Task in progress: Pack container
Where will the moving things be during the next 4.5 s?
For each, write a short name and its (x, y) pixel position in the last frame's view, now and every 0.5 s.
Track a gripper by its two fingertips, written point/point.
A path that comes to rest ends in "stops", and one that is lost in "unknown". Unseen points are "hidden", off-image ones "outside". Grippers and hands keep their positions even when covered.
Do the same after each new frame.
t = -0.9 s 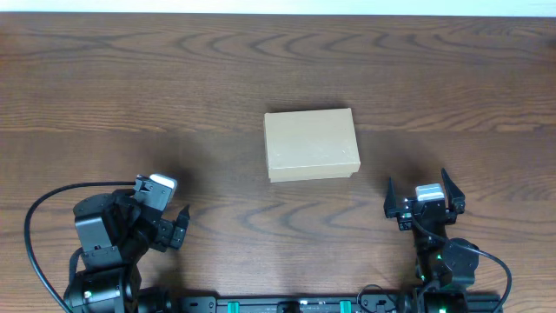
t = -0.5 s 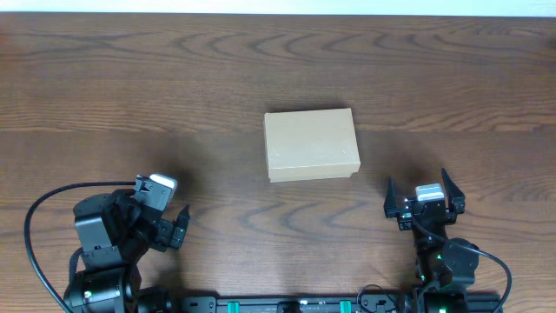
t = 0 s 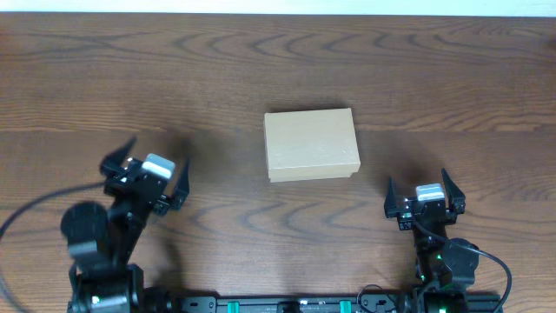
robot's left gripper: (138, 140)/(186, 162) (107, 152)/(163, 154) (116, 173)/(166, 171) (123, 178)/(170, 176) stops

